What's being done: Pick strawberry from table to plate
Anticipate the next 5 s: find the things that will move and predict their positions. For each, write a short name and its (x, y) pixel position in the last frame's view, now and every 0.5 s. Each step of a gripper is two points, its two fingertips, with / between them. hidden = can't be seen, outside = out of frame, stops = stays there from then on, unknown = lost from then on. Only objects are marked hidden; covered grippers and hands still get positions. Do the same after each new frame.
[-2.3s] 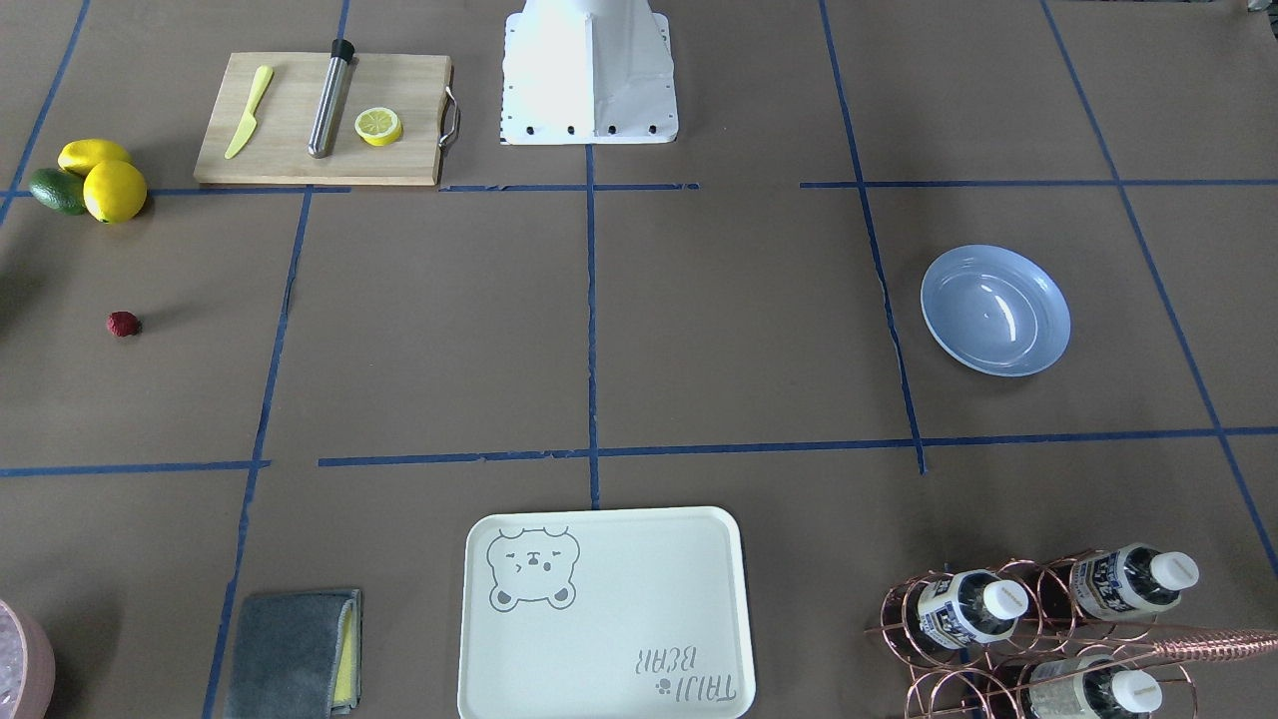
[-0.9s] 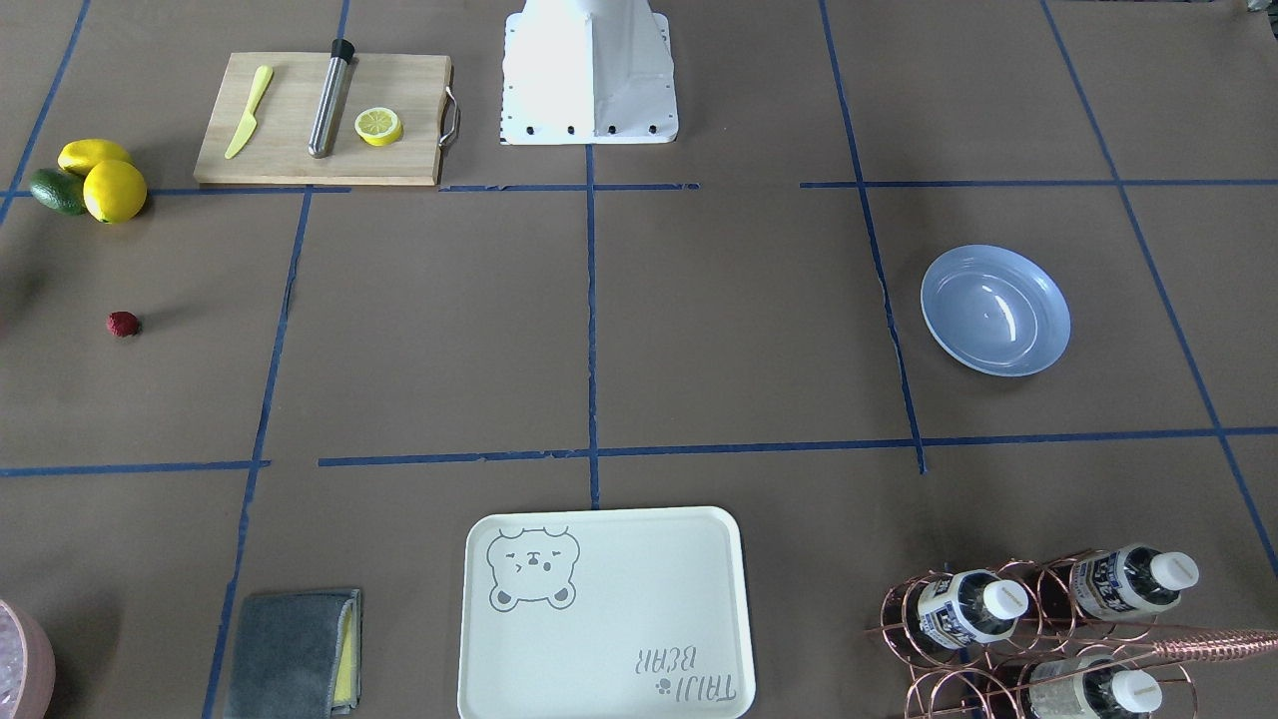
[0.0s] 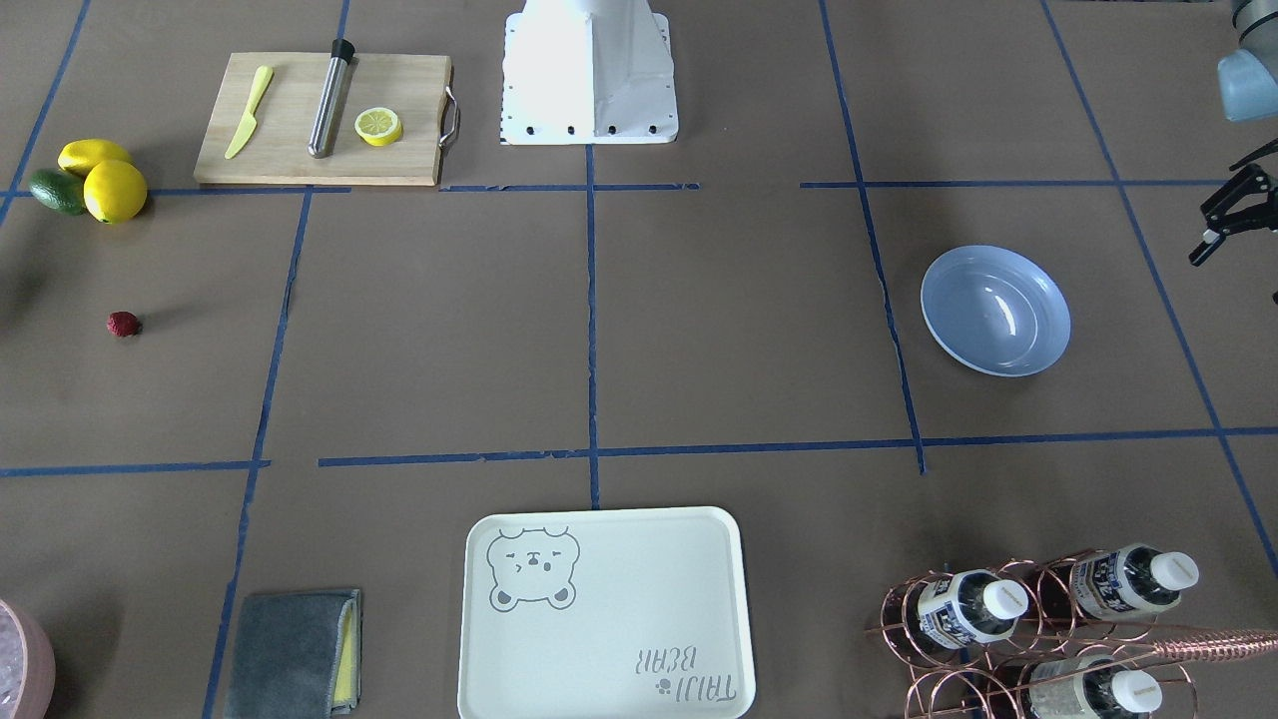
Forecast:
light blue plate: (994, 310) (994, 310) (986, 308) (970, 305) (859, 318) (696, 329) (601, 318) (593, 311) stops
robot's left gripper: (1228, 311)/(1159, 283) (1120, 324)/(1083, 317) (1063, 320)/(1035, 315) (1031, 313)/(1028, 312) (949, 315)/(946, 314) (759, 334)/(756, 334) (677, 317)/(674, 317) (668, 309)/(663, 309) (730, 324)/(679, 312) (1025, 379)/(946, 354) outside

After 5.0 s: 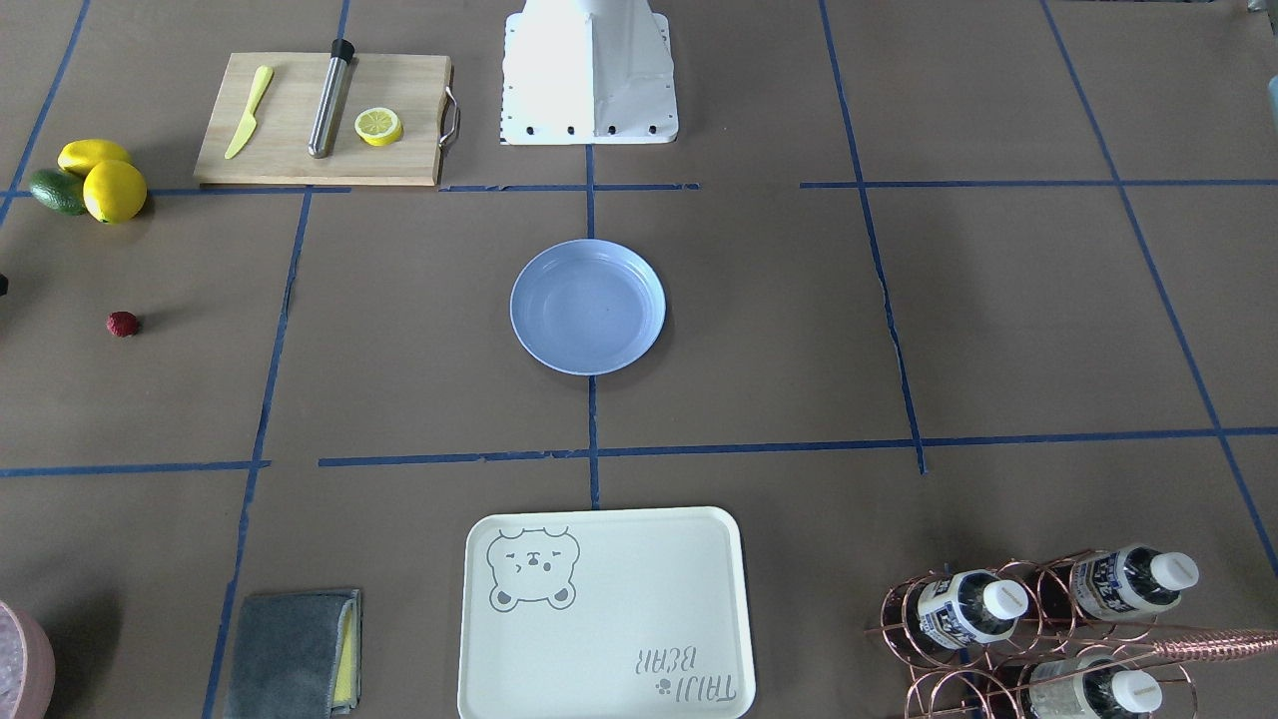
red strawberry: (122, 324) (122, 324) (122, 324) (122, 324) (122, 324) (122, 324) (122, 324) (165, 320) (325, 325) (471, 315) (587, 306)
robot's right gripper: outside (64, 281)/outside (88, 273)/(2, 302) (121, 311)/(44, 337) (144, 321)/(73, 346) (158, 320)/(95, 342) (145, 324)/(116, 334) (180, 325)/(154, 334) (377, 330)/(351, 338) (560, 315)/(535, 319) (601, 314)/(577, 317)

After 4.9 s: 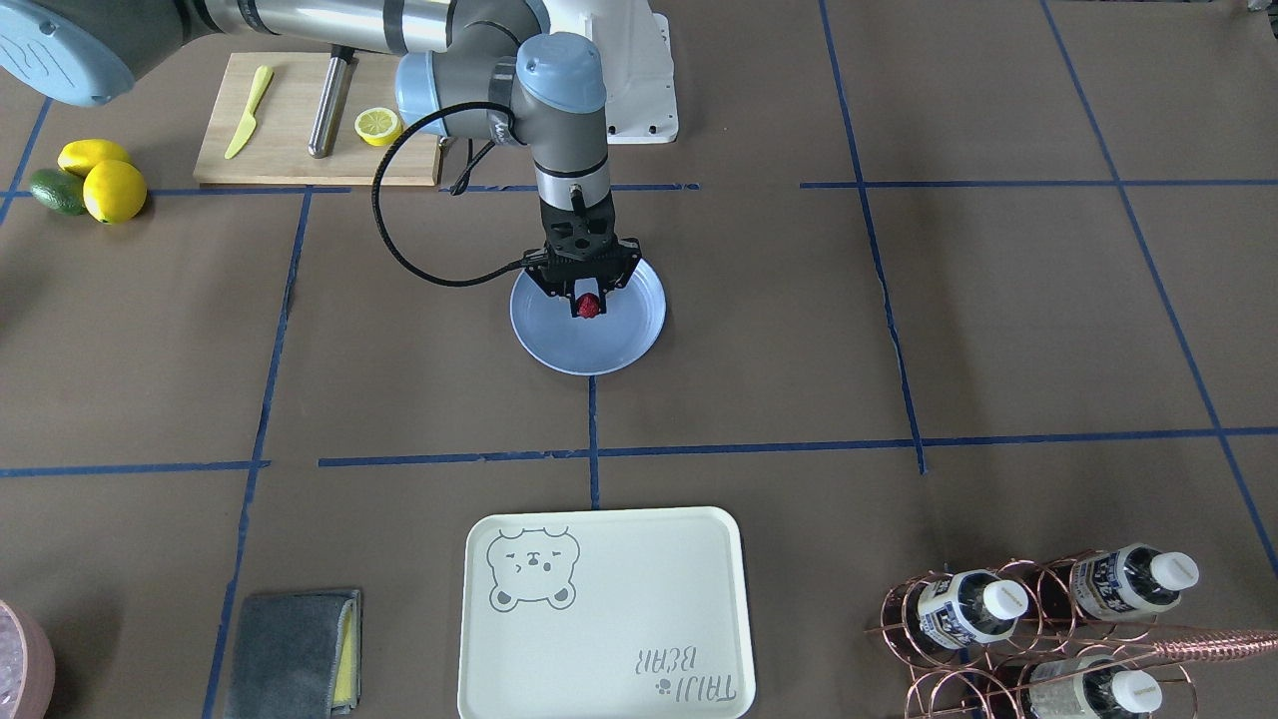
robot's right gripper: (601, 313)/(577, 316) (600, 315)/(577, 318) (612, 308)/(571, 313) (601, 316)/(530, 328) (388, 378)/(303, 405) (46, 394)/outside outside outside outside outside outside

